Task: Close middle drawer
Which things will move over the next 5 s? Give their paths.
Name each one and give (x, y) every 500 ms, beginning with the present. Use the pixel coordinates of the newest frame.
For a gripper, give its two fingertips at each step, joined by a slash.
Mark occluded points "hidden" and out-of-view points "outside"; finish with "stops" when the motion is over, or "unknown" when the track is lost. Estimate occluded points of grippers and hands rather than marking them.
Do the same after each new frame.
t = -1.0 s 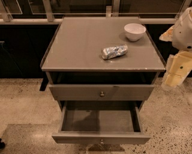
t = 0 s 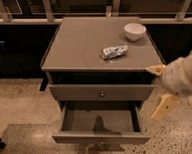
robot gripper: (146, 69)/(154, 119) (129, 96)/(127, 134) (122, 108)/(120, 126) (121, 115)/(121, 118) (121, 123)/(121, 126) (121, 135)/(121, 137) (121, 145)/(121, 147) (121, 144)/(121, 146) (122, 141)/(122, 143) (123, 139)/(123, 141) (123, 137)/(123, 139)

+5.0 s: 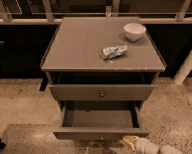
grey drawer with metal knob: (101, 119) (101, 114) (101, 109) (101, 105) (101, 103) stops
robot gripper: (123, 137)/(123, 139) (120, 131)/(120, 132) (117, 124)/(117, 125) (114, 118)/(114, 120) (113, 115)/(113, 117) (112, 115)/(112, 116) (113, 117)/(113, 118) (116, 122)/(116, 124) (124, 135)/(124, 137) (123, 134)/(123, 136) (129, 130)/(122, 143)

